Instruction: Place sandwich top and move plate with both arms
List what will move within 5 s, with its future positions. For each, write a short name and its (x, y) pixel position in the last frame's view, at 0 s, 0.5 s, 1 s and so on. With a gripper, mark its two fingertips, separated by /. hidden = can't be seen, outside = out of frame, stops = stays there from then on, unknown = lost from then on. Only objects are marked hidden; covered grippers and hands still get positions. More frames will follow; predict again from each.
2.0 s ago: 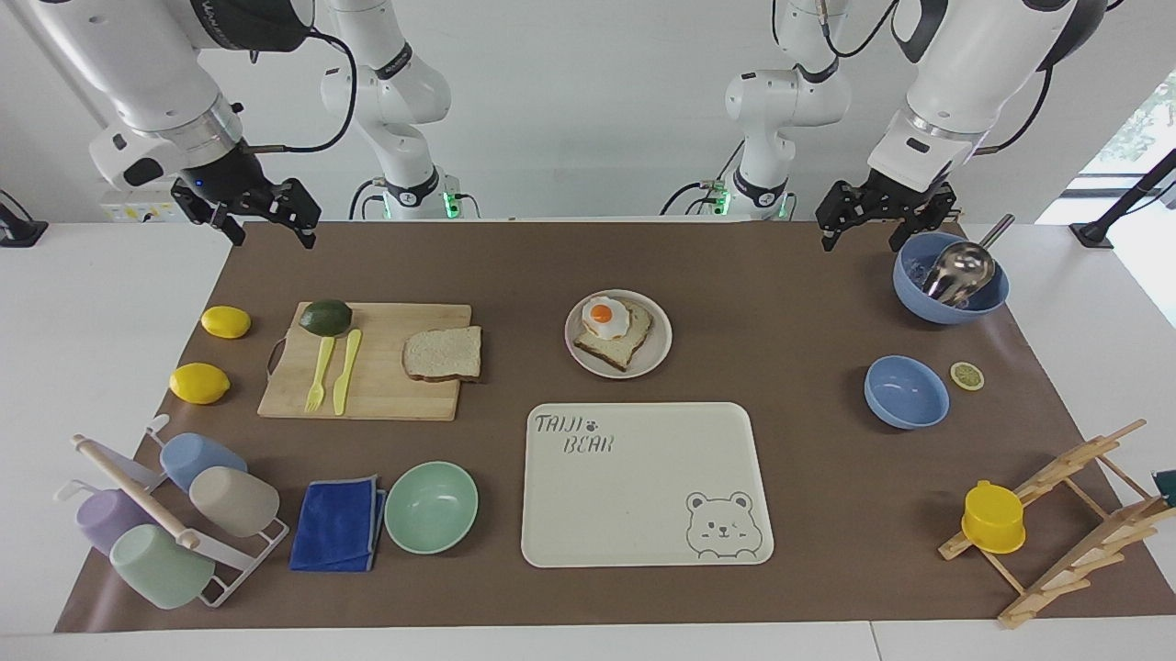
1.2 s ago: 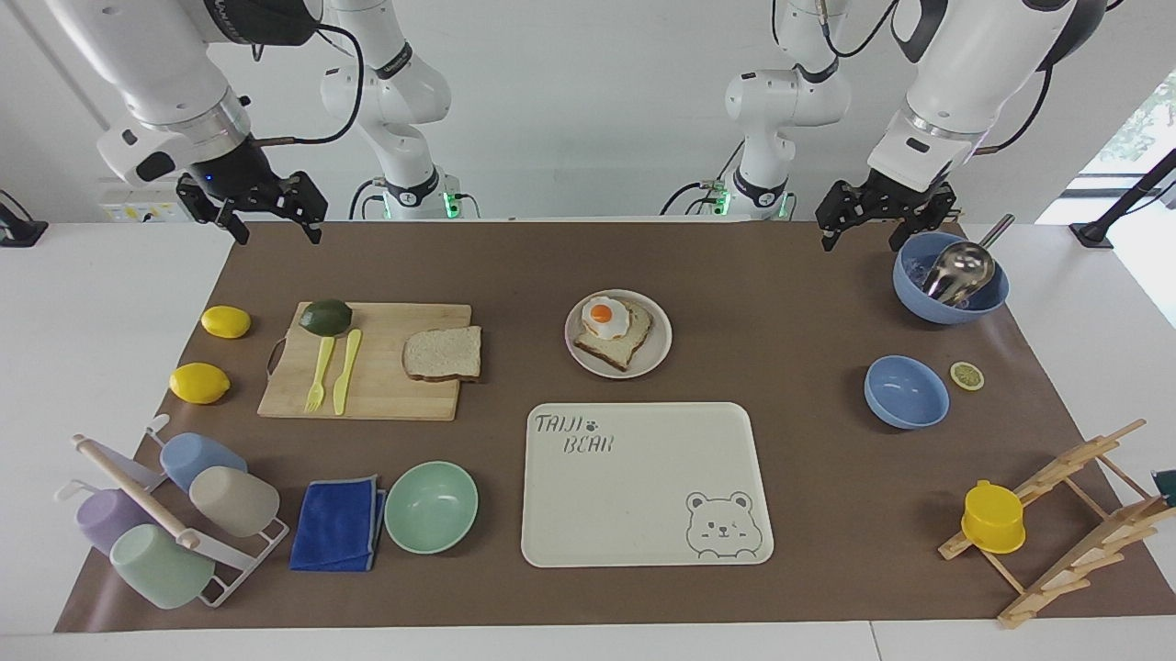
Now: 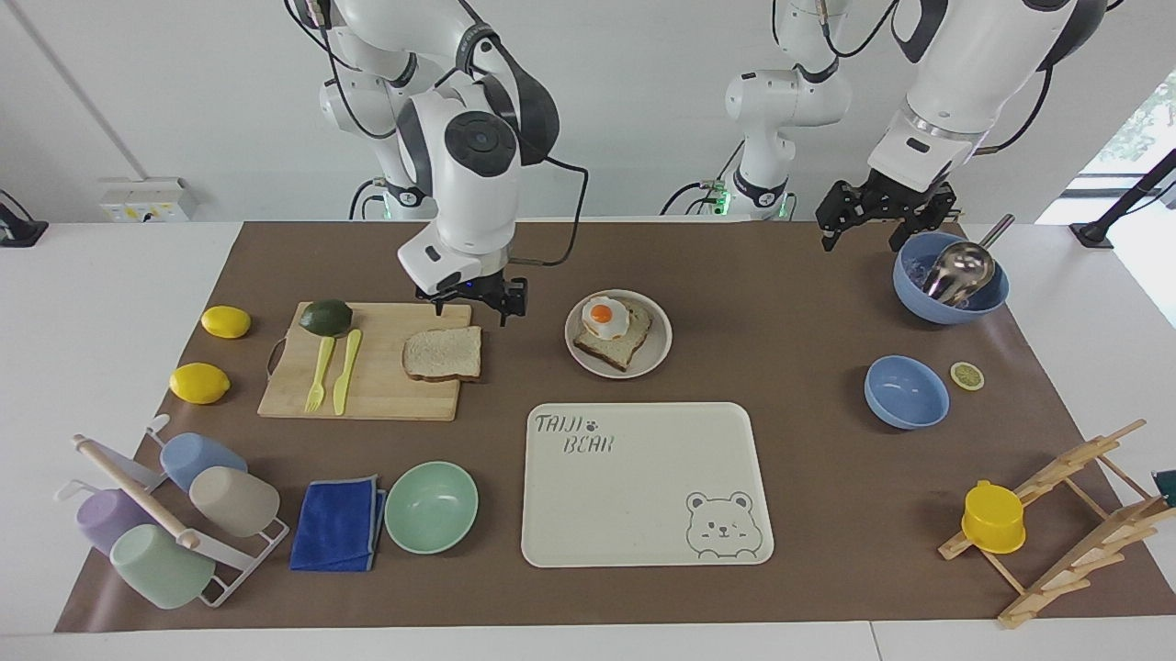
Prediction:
plain bread slice: (443, 353) (443, 353) (443, 353) (443, 353) (443, 353) (439, 353) (451, 347) (504, 326) (582, 301) (606, 307) (598, 309)
robot's left gripper: (831, 245)/(894, 245) (831, 245)/(894, 245) (831, 245)/(894, 245) (833, 246)/(896, 245) (833, 246)/(896, 245) (833, 246)/(896, 245) (833, 246)/(896, 245) (833, 246)/(896, 245) (838, 246)/(901, 245) (871, 249)/(931, 244) (876, 250)/(936, 244)
robot's right gripper: (442, 311)/(500, 321) (502, 335)/(553, 345) (489, 343)/(535, 355) (464, 338)/(503, 349) (461, 338)/(492, 346) (453, 339)/(482, 347) (462, 342)/(469, 344) (528, 297)/(532, 298) (603, 275)/(607, 275) (628, 285)/(632, 286) (618, 287)/(622, 287)

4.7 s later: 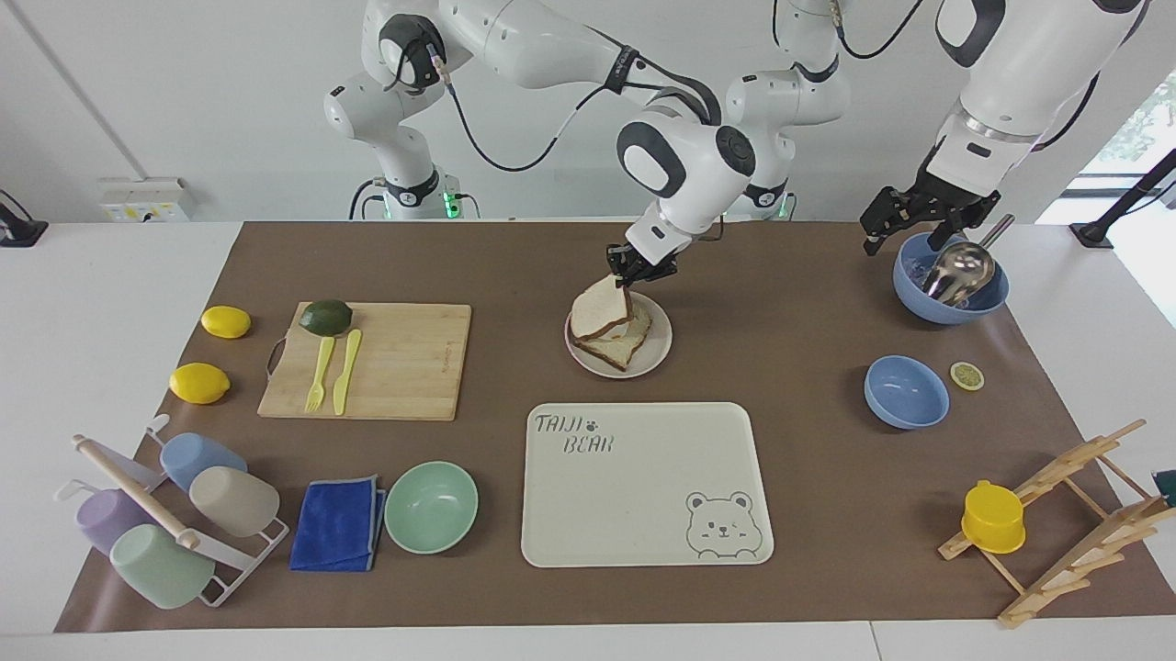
plain bread slice: (599, 308) (597, 310) (611, 328) stops
robot's left gripper: (874, 250)/(934, 244) (876, 250)/(936, 244) (876, 250)/(936, 244) (877, 251)/(937, 245) (874, 252)/(934, 247) (819, 273)/(878, 272) (736, 302)/(789, 304) (685, 321)/(733, 323) (663, 329)/(704, 330) (655, 328)/(688, 330) (651, 326)/(678, 327)
robot's right gripper: (618, 285)/(622, 286) (627, 293)/(631, 294) (640, 320)/(644, 321) (623, 309)/(664, 311) (509, 277)/(567, 285) (338, 242)/(402, 251) (327, 237)/(389, 243) (270, 223)/(332, 227) (257, 230)/(321, 234) (228, 231)/(292, 235) (232, 232)/(297, 235)

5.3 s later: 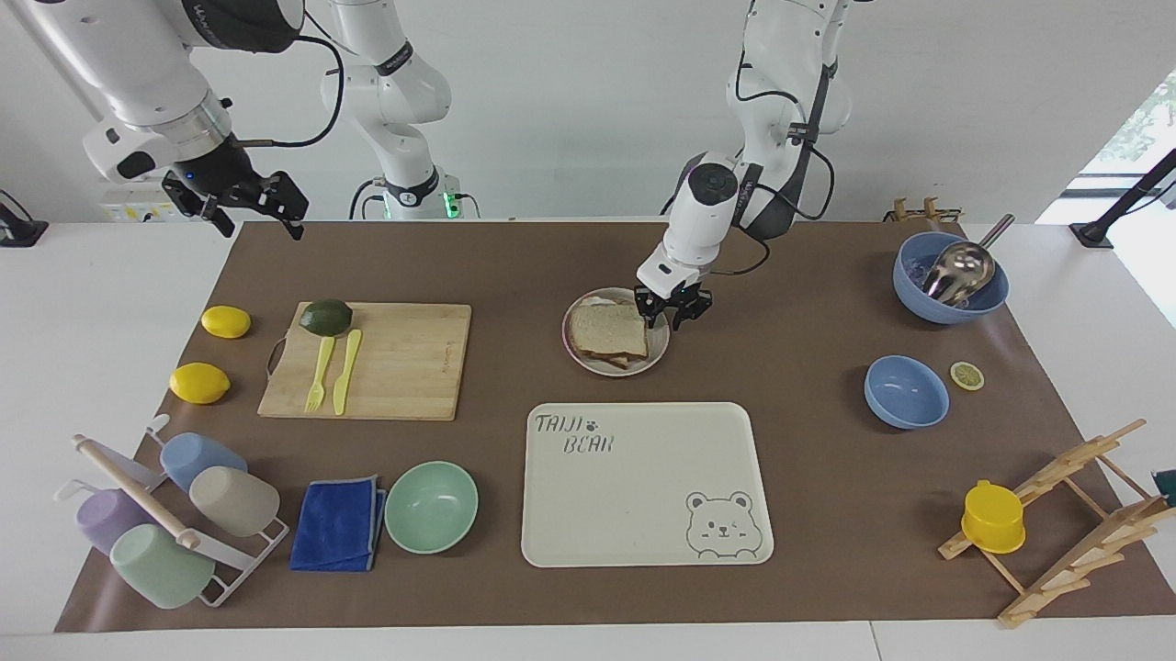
plain bread slice: (608, 330) (606, 329) (608, 331) (620, 342) (648, 380) (652, 424) (646, 481) stops
small round plate: (616, 332) (613, 331) (616, 332) (631, 342) (656, 377) (659, 419) (655, 477) stops
bread slice with fried egg: (608, 332) (606, 331) (608, 333) (622, 343) (648, 382) (652, 424) (647, 481) stops
robot's left gripper: (649, 326)/(672, 327) (656, 328)/(663, 329) (657, 328)/(660, 328) (676, 331)/(678, 331) (715, 365)/(718, 365) (720, 431)/(722, 431) (717, 473)/(719, 473) (710, 480)/(713, 481) (705, 475)/(721, 477) (711, 455)/(761, 462) (819, 364)/(881, 369)

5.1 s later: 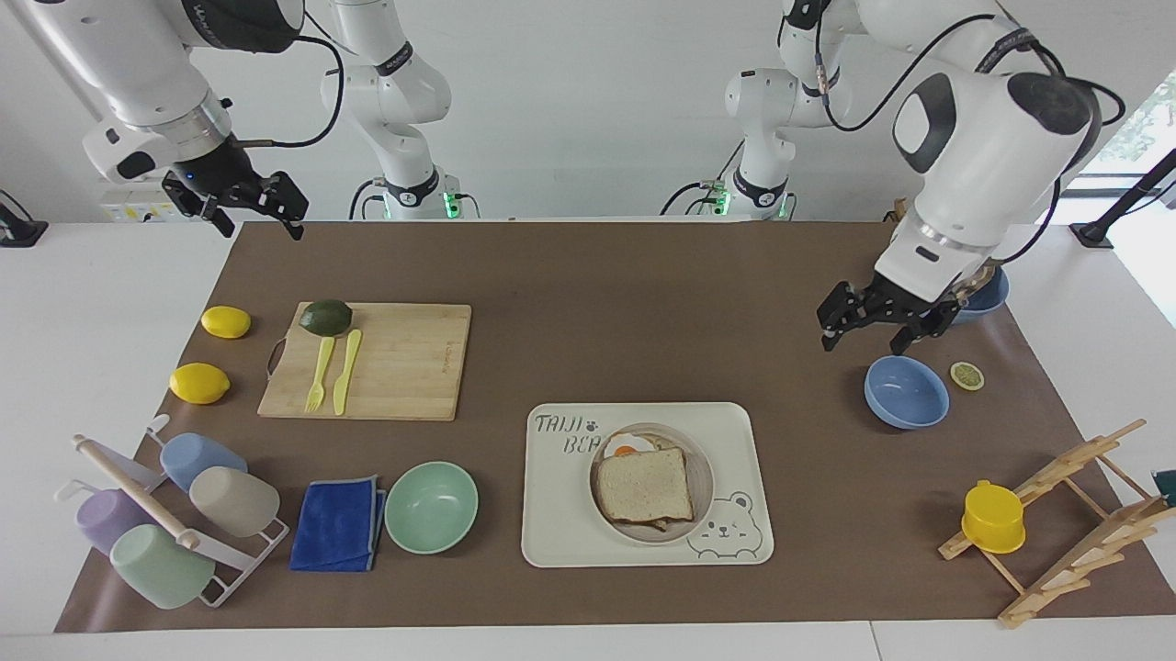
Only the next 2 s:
robot's left gripper: (832, 345)/(895, 348) (870, 219)/(935, 220) (850, 220)/(911, 220) (857, 213)/(919, 212) (855, 211)/(917, 210)

